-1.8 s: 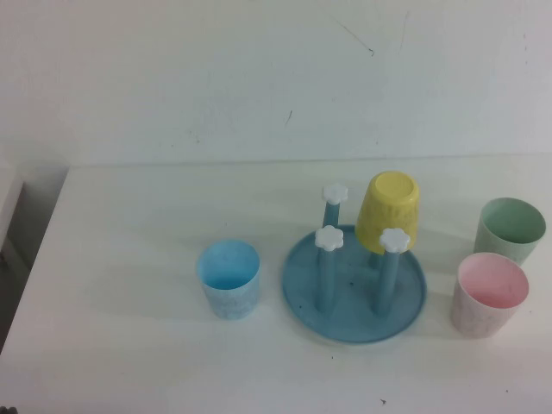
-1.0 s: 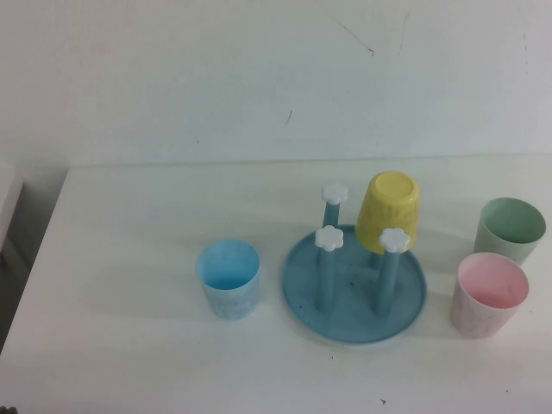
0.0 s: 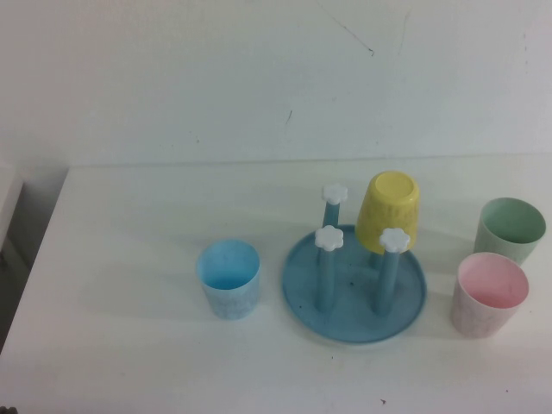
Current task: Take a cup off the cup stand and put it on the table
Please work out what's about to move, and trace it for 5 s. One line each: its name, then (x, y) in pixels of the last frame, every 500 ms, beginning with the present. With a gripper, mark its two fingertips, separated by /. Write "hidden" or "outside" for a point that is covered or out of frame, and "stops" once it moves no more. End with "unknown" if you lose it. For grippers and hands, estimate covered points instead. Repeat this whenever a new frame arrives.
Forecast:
robot's left gripper: outside outside outside outside outside (43, 279)/(44, 279) (97, 264)/(97, 264) (89, 256)/(89, 256) (90, 252)/(90, 252) (94, 251)/(94, 251) (95, 252)/(95, 252)
robot's right gripper: outside outside outside outside outside outside outside (459, 213)/(459, 213) (399, 186)/(423, 144) (372, 215)/(401, 178) (373, 202)/(404, 174)

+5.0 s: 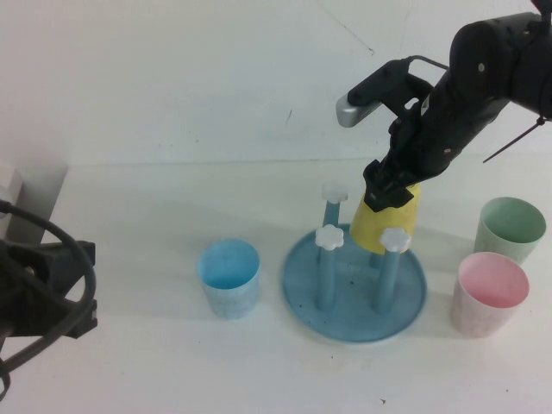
yellow cup: (386, 214) (391, 212) (398, 201) (405, 190) (362, 174) (286, 156) (211, 148) (156, 145) (142, 145) (155, 152) (163, 173)
robot's left gripper: (95, 252)/(95, 252) (98, 252)/(98, 252) (99, 253)/(99, 253) (101, 253)/(101, 253) (120, 226)/(120, 226) (167, 205)/(186, 190) (160, 207)/(188, 179) (161, 195)/(175, 184) (167, 195)/(175, 190) (175, 200)/(180, 197) (187, 208)/(190, 207)
robot's right gripper: (373, 202)/(404, 174) (375, 200)/(417, 171) (379, 210)/(414, 187) (382, 205)/(418, 182) (387, 100)/(432, 79) (305, 77)/(349, 69) (202, 116)/(237, 118) (150, 113)/(185, 117) (134, 118)/(167, 116) (136, 126)/(170, 120) (171, 118)/(200, 115)

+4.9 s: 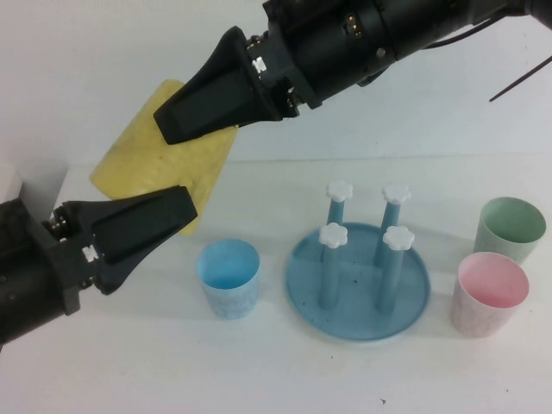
yellow cup: (165, 158) (158, 232) (152, 306) (153, 349) (160, 371) (190, 357) (218, 357) (248, 352) stops
robot's left gripper: (185, 206)/(188, 204) (194, 232)/(195, 231) (180, 331)/(181, 331) (156, 367)/(157, 367) (168, 379)/(169, 379) (208, 371)/(209, 372) (239, 369)/(239, 369) (241, 358)/(263, 368) (270, 305)/(276, 307) (248, 202)/(248, 202) (232, 186)/(232, 186)
robot's right gripper: (166, 121)/(195, 118) (194, 100)/(222, 97) (215, 108)/(219, 106) (355, 107)/(355, 107) (497, 218)/(497, 218) outside outside outside stops

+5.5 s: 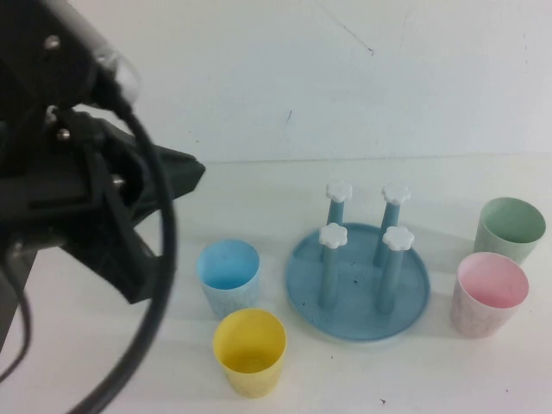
robot's left gripper: (196, 174)/(197, 174) (8, 202)/(8, 203) (7, 384)/(8, 384) (20, 402)/(20, 402) outside stops

